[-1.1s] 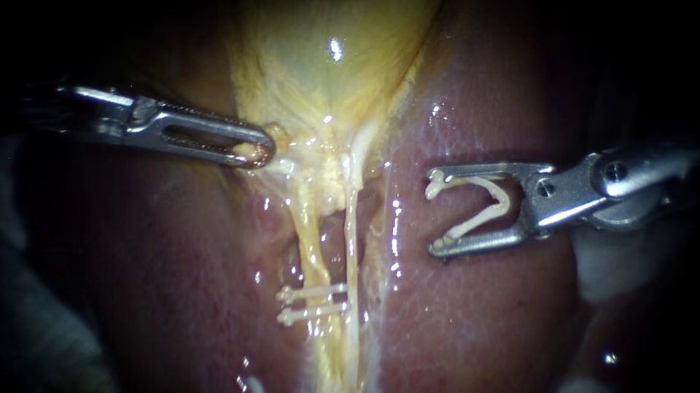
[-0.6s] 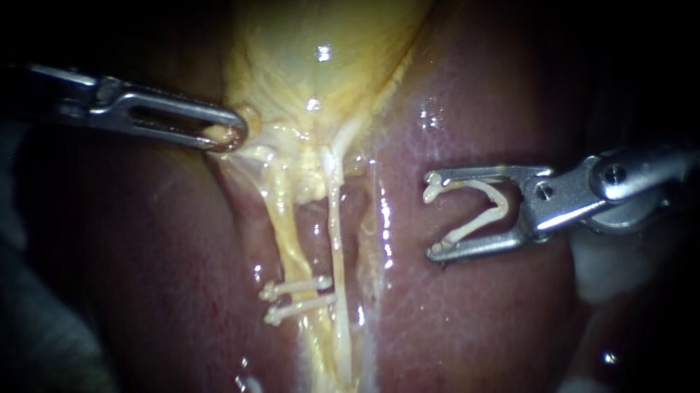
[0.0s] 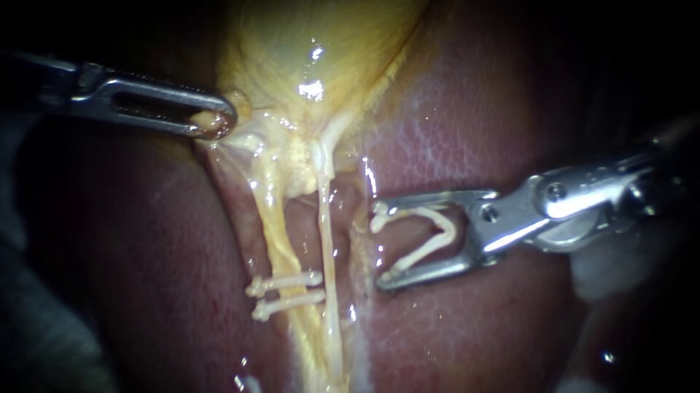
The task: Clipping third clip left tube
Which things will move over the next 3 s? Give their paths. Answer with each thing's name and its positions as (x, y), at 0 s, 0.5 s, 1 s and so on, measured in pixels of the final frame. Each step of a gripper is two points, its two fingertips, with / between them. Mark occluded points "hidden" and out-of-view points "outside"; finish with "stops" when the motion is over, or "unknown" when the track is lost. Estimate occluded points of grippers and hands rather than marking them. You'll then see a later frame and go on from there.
white surgical clip: (413, 240) (350, 238) (322, 247) (294, 257) (274, 249) (272, 231) (272, 227)
right gripper: (373, 206)/(377, 284) (315, 209)/(312, 277) (287, 222)/(287, 283) (258, 236)/(262, 289) (234, 228)/(243, 280) (230, 216)/(237, 258) (230, 219)/(233, 248)

